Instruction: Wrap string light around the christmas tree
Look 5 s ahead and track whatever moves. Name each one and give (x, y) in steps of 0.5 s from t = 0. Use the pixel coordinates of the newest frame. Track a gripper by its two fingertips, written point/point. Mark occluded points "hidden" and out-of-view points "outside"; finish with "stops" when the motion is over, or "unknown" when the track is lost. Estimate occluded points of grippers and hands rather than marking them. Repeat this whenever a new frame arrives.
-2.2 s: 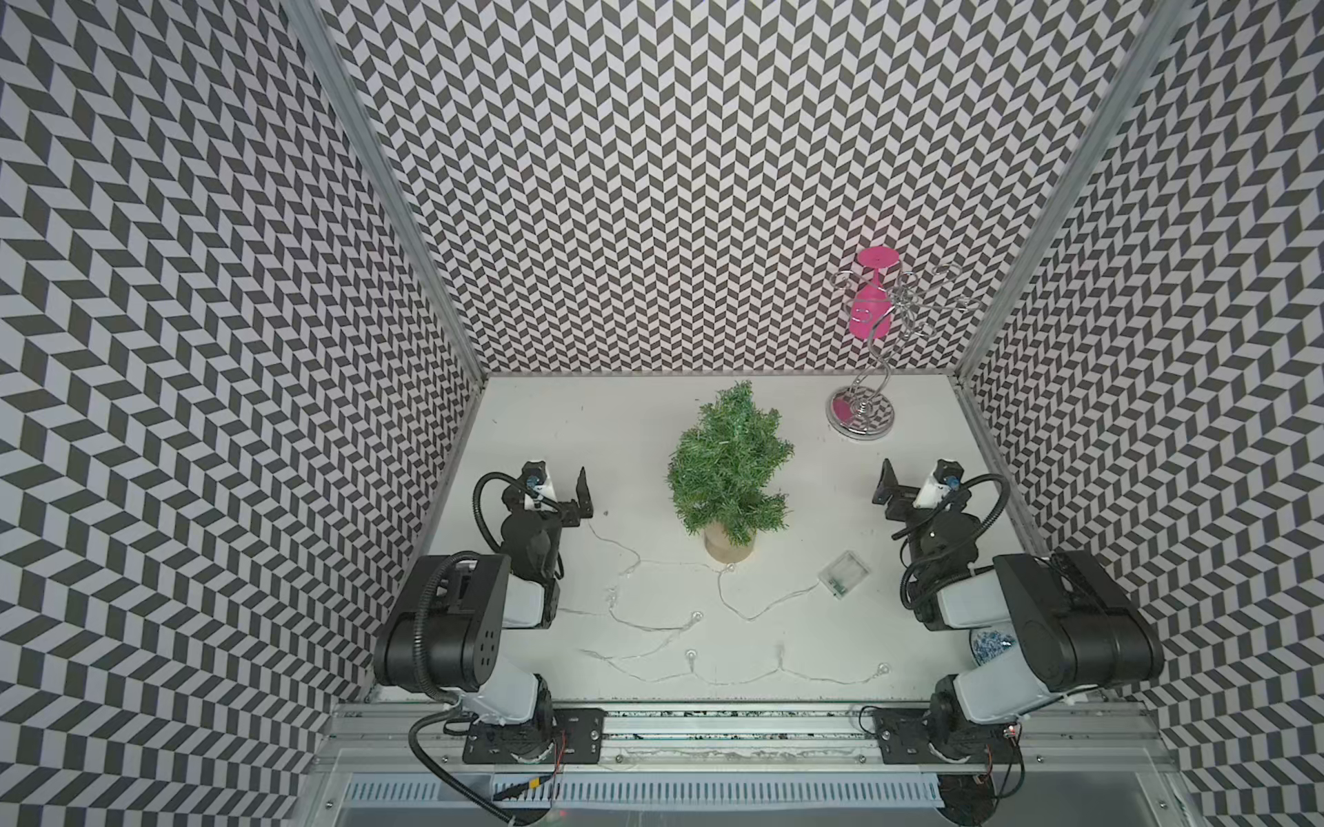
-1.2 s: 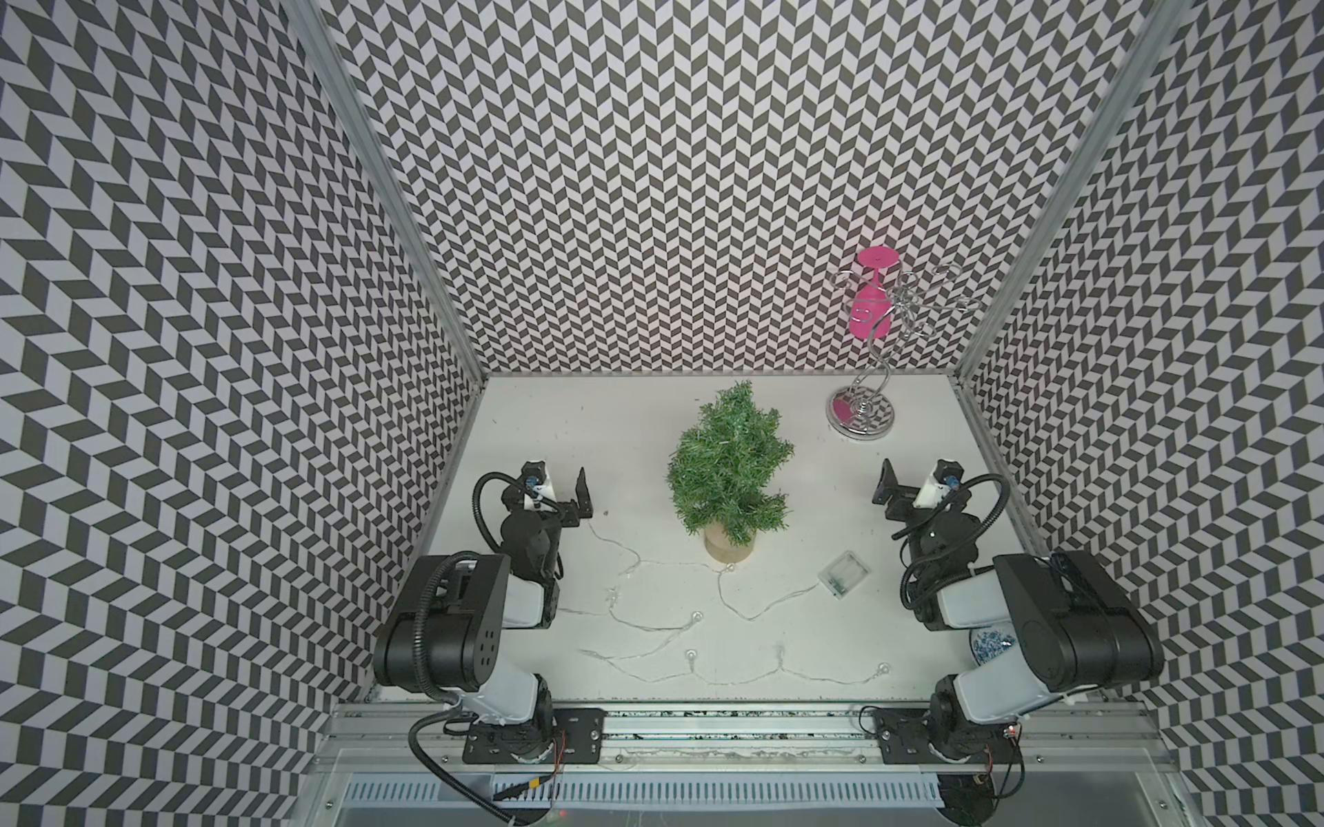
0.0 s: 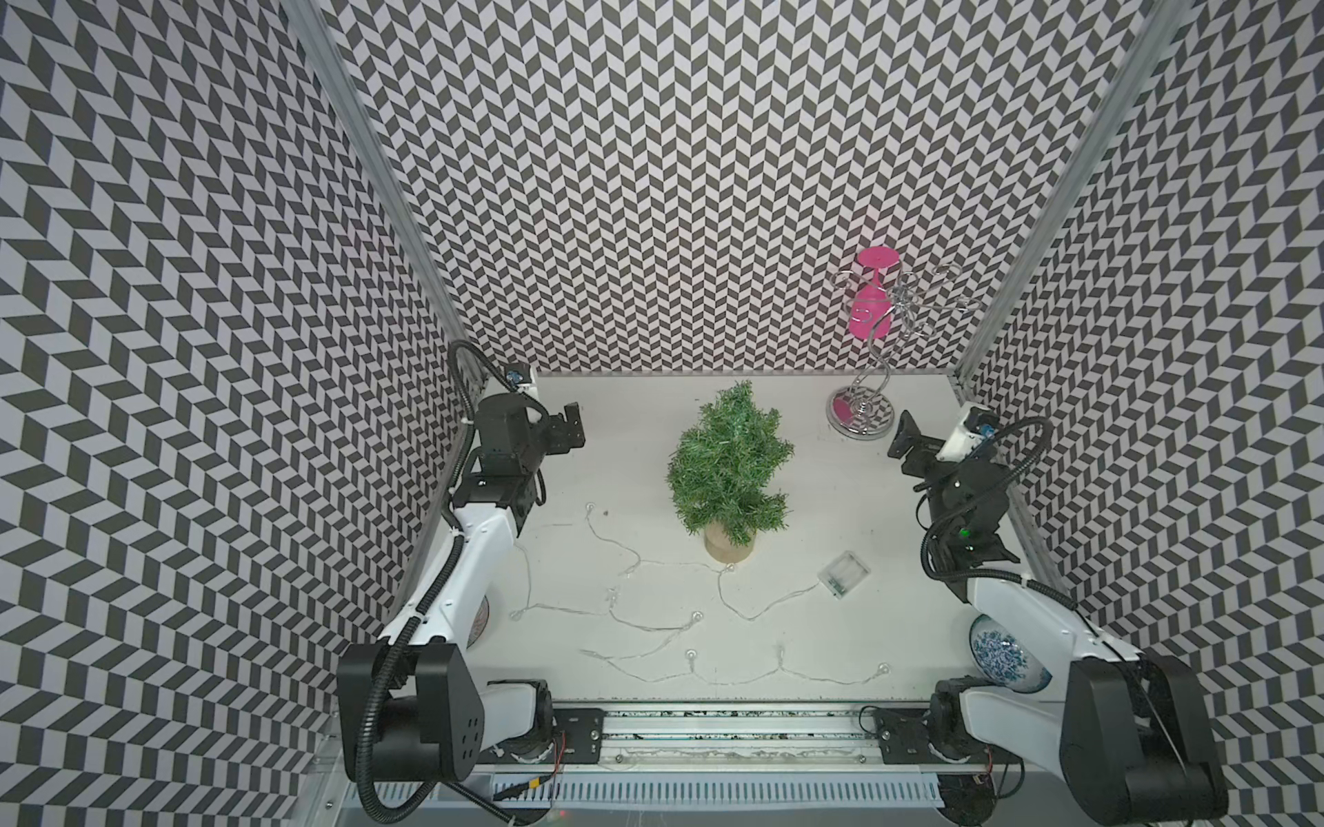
white string light with battery box: (695, 608) (695, 608) (695, 608) (695, 608) (695, 608) (695, 608) (695, 607) (693, 601) (690, 594) (687, 587) (685, 582)
robot's left gripper: (522, 410)/(574, 406) (512, 504)/(542, 479) (506, 520)/(533, 500) (508, 538)/(532, 520) (505, 540)/(523, 528) (512, 549)/(527, 539) (521, 548)/(524, 547) (508, 492)/(508, 492) (525, 477)/(525, 477) (532, 461)/(532, 461) (535, 453)/(535, 453)
robot's right gripper: (905, 412)/(960, 423) (887, 427)/(937, 438) (881, 428)/(930, 438) (856, 448)/(902, 456) (854, 492)/(897, 500) (853, 495)/(895, 502) (854, 494)/(897, 501) (851, 490)/(893, 485) (877, 554)/(905, 507) (830, 532)/(846, 489) (774, 554)/(782, 492)

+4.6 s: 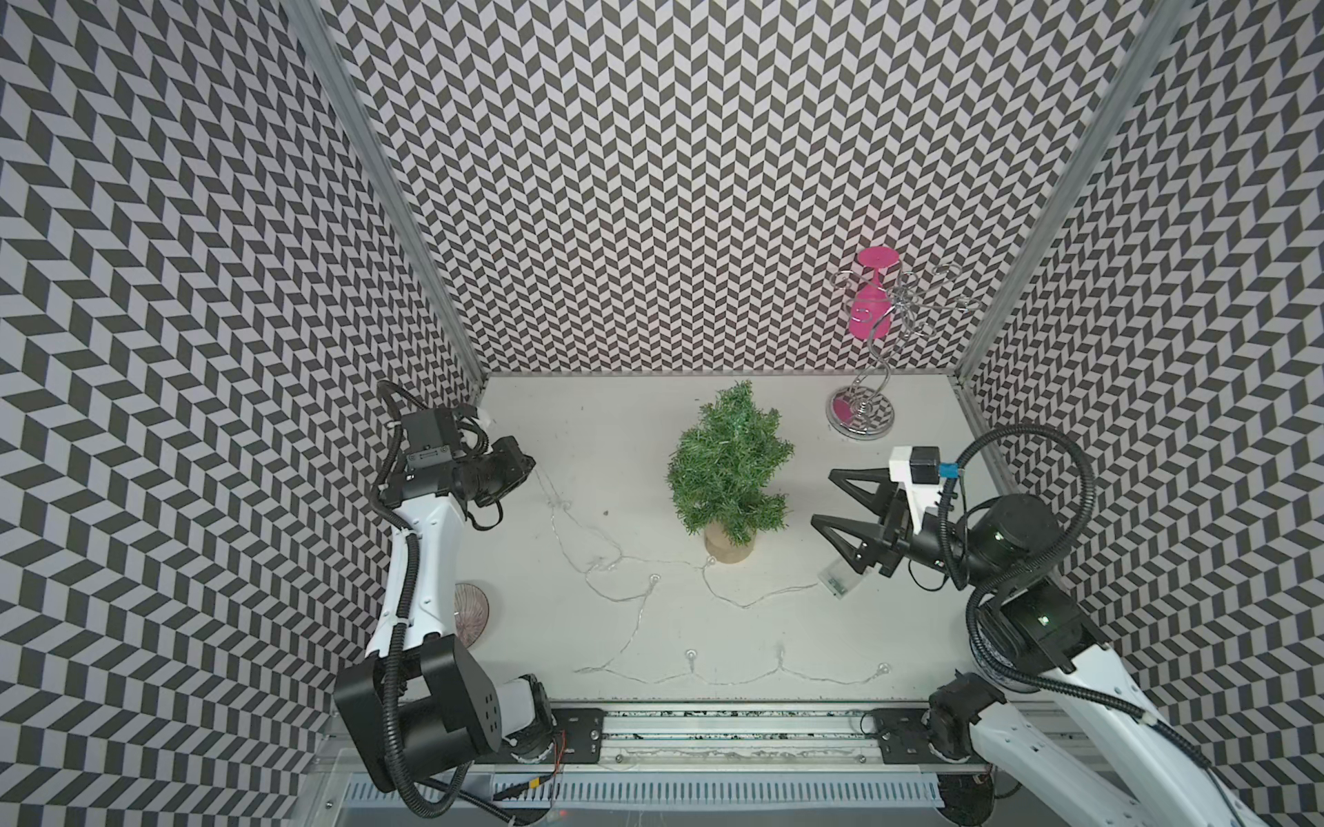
white string light with battery box: (687, 585) (685, 581) (683, 578) (683, 577) (683, 577) (683, 577) (683, 577) (683, 576) (688, 557) (711, 530) (735, 512)
robot's left gripper: (533, 461)/(533, 460) (535, 453)/(535, 453) (531, 447)/(531, 446) (532, 440)/(532, 440) (534, 444)/(534, 444) (534, 442)/(534, 442) (534, 442)/(535, 442) (534, 440)/(534, 440) (530, 418)/(530, 418) (559, 394)/(559, 394) (572, 394)/(573, 394)
robot's right gripper: (813, 519)/(829, 476) (727, 591)/(735, 523) (650, 641)/(667, 591) (618, 637)/(647, 615) (629, 610)/(650, 601) (625, 618)/(645, 609) (615, 613)/(628, 607) (630, 608)/(630, 607) (664, 536)/(664, 535) (746, 491)/(747, 491) (857, 438)/(857, 438)

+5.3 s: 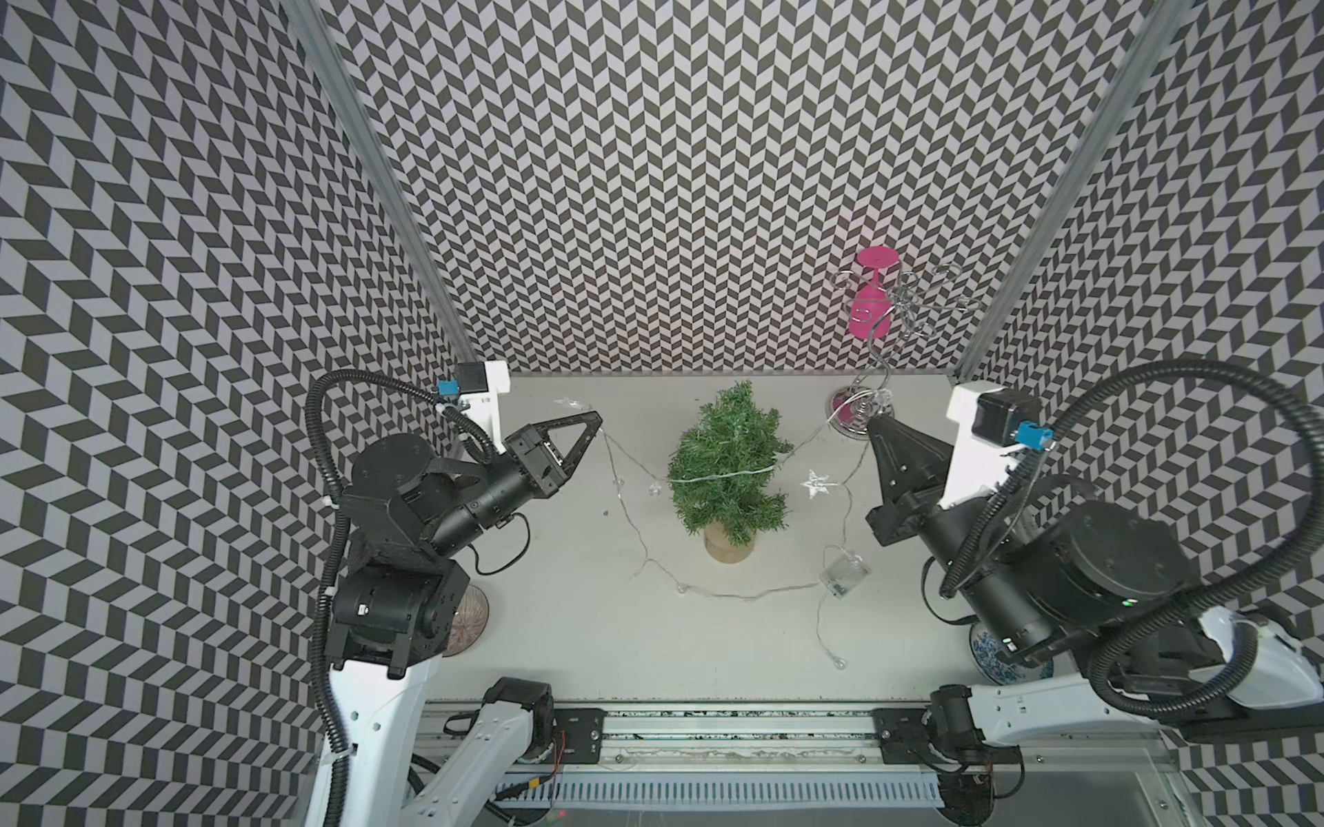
white string light with battery box: (747, 504) (788, 483) (833, 462) (877, 438) (846, 420) (805, 414) (761, 418) (750, 410) (749, 417) (756, 423) (772, 436)
robot's left gripper: (597, 416)/(598, 416) (633, 415)/(633, 415) (721, 369)/(721, 369) (721, 327)/(721, 327) (665, 322)/(665, 322) (627, 310)/(627, 310) (587, 292)/(587, 291) (579, 308)/(579, 308) (598, 307)/(598, 307) (647, 316)/(647, 316) (711, 330)/(711, 330)
robot's right gripper: (874, 420)/(875, 420) (938, 373)/(939, 373) (1000, 334)/(1001, 334) (1140, 280)/(1141, 280) (1094, 277)/(1095, 276) (1019, 253)/(1020, 253) (930, 244)/(931, 244) (921, 226)/(922, 226) (907, 211)/(908, 211) (903, 216)/(904, 216) (945, 225)/(946, 225)

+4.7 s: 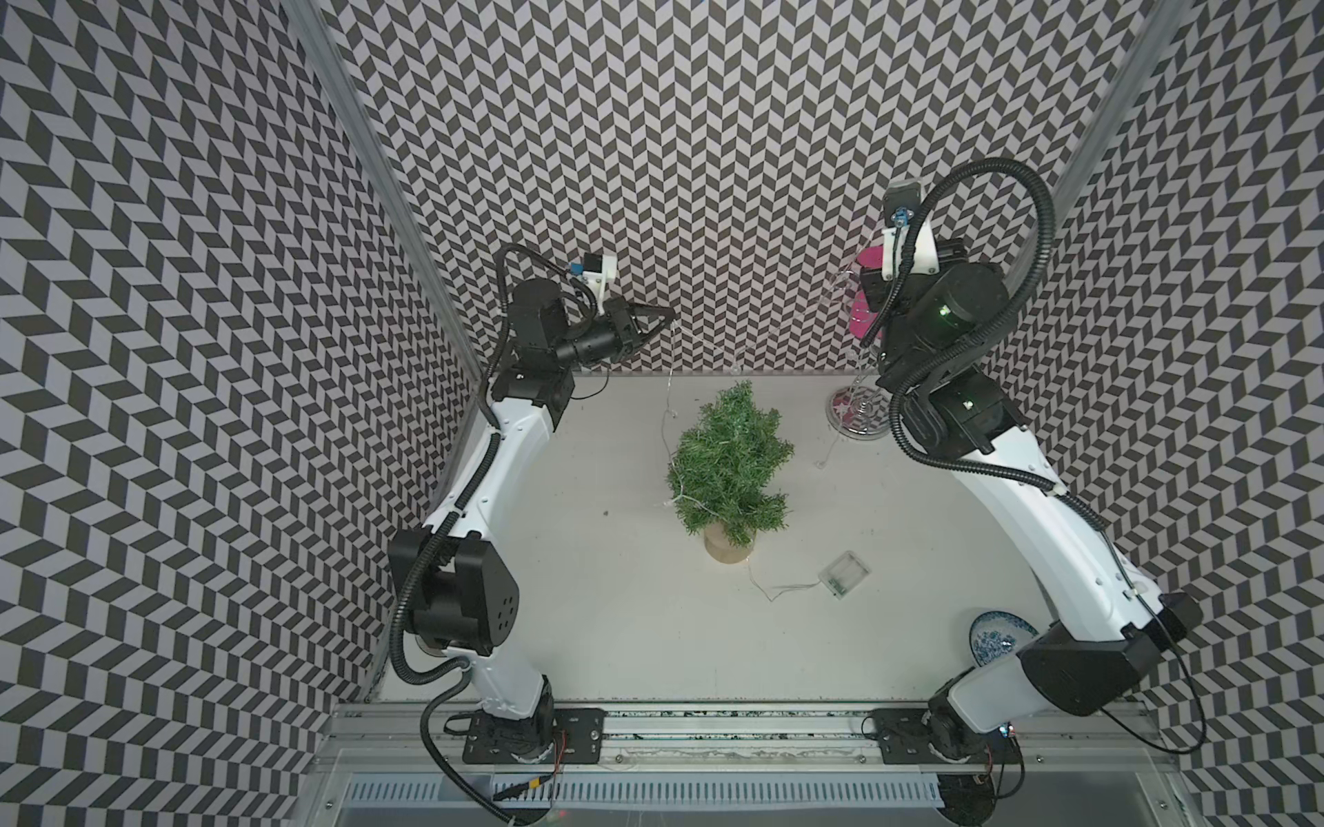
white string light with battery box: (759, 426) (781, 442) (785, 445) (788, 446) (796, 452) (801, 459) (800, 459) (805, 457) stops
robot's left gripper: (675, 313)/(675, 313) (722, 340)/(722, 340) (718, 346)/(723, 338) (641, 320)/(652, 313) (636, 366)/(652, 367) (643, 410)/(661, 417) (677, 480)/(698, 514) (806, 517)/(838, 565) (838, 473)/(884, 508) (847, 449)/(895, 477) (883, 454)/(891, 459)
robot's right gripper: (919, 218)/(919, 218) (969, 217)/(970, 217) (956, 220)/(957, 220) (952, 227)/(953, 227) (984, 204)/(984, 204) (967, 192)/(968, 191) (962, 201)/(962, 201) (981, 208)/(982, 208) (995, 208)/(996, 208) stops

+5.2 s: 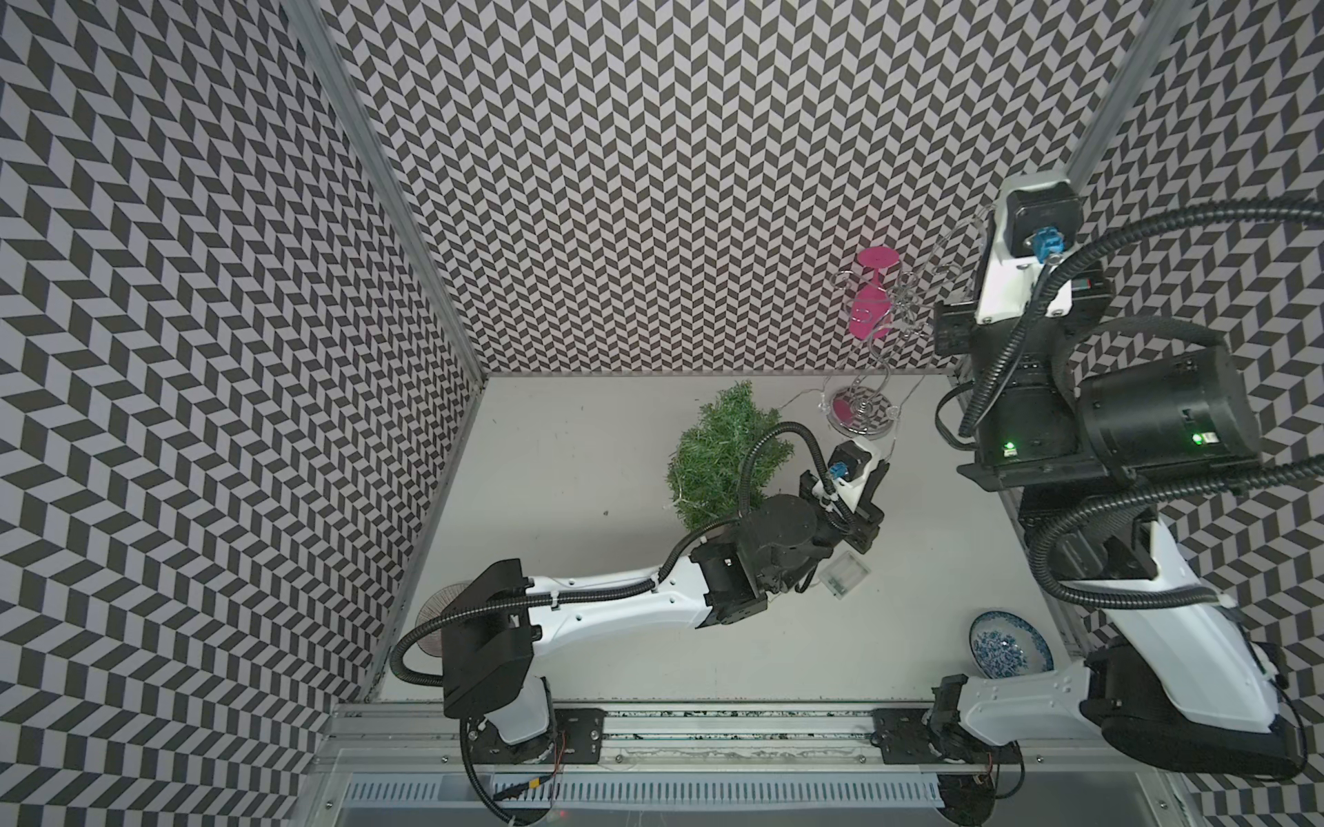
white string light with battery box: (811, 451) (801, 449) (770, 454) (737, 451) (707, 440) (674, 440) (683, 471) (672, 469) (709, 468) (708, 473) (693, 465)
robot's left gripper: (886, 464)/(887, 464) (837, 443)/(837, 443) (682, 418)/(682, 418) (582, 370)/(583, 370) (479, 324)/(480, 324) (465, 303)/(466, 304) (539, 330)/(540, 330) (511, 344)/(512, 344) (554, 353)/(555, 353) (566, 341)/(566, 341) (541, 319)/(542, 319)
robot's right gripper: (996, 218)/(997, 217) (1001, 230)/(1002, 230) (975, 299)/(976, 299) (912, 339)/(913, 339) (883, 379)/(884, 378) (754, 380)/(755, 380) (666, 381)/(668, 379) (630, 406)/(631, 405) (734, 379)/(735, 379) (730, 414)/(730, 414) (642, 428)/(643, 428)

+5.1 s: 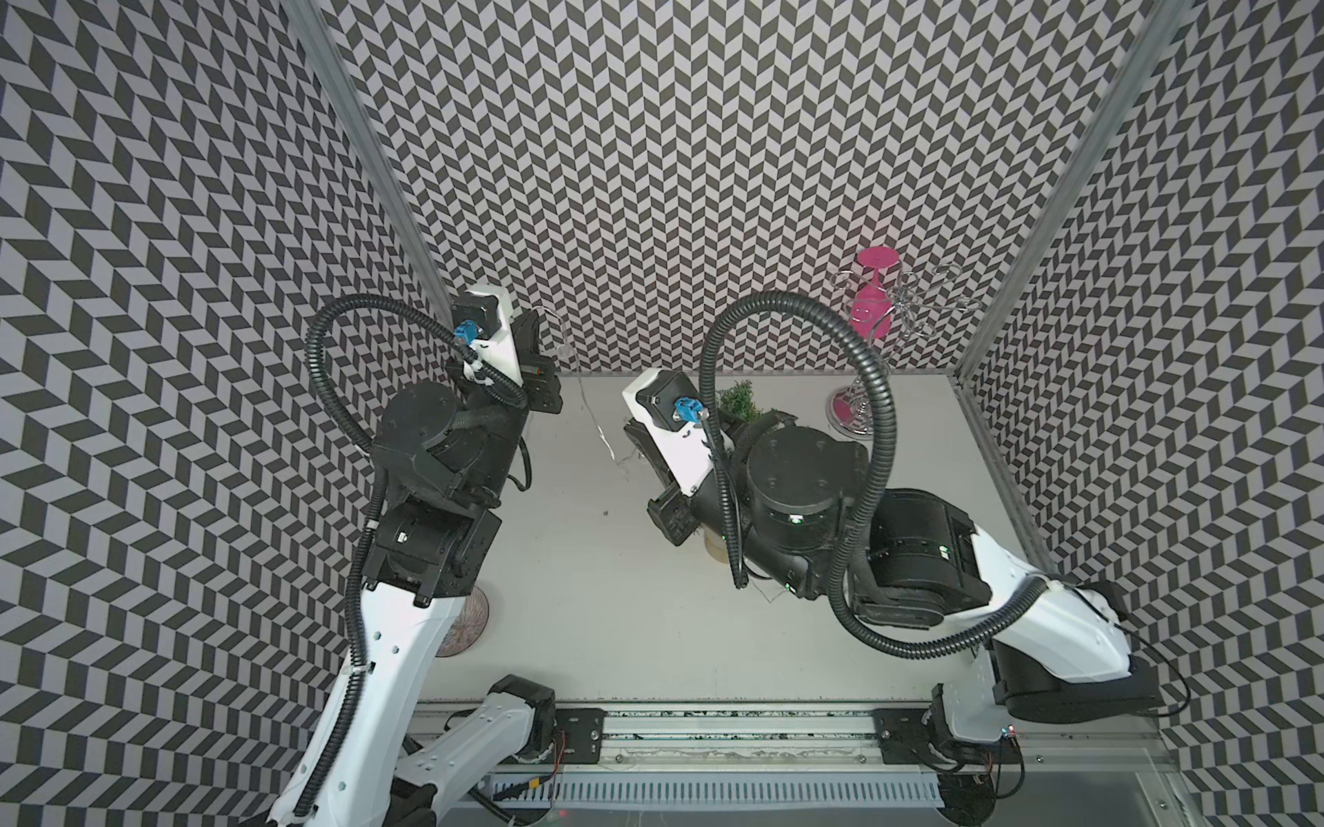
white string light with battery box: (689, 463) (689, 455) (692, 459) (700, 457) (712, 456) (723, 458) (734, 461) (742, 461) stops
robot's left gripper: (533, 315)/(534, 315) (531, 292)/(532, 292) (545, 259)/(545, 259) (564, 212)/(564, 212) (661, 191)/(662, 191) (718, 198)/(719, 199) (753, 213)/(753, 214) (785, 227)/(785, 227) (795, 231)/(795, 231) stops
robot's right gripper: (633, 423)/(633, 423) (623, 372)/(624, 371) (628, 360)/(661, 332) (660, 326)/(708, 289) (771, 287)/(826, 259) (828, 304)/(864, 284) (792, 335)/(812, 305) (777, 337)/(797, 307) (754, 348)/(769, 316) (777, 339)/(796, 308) (766, 326)/(774, 309)

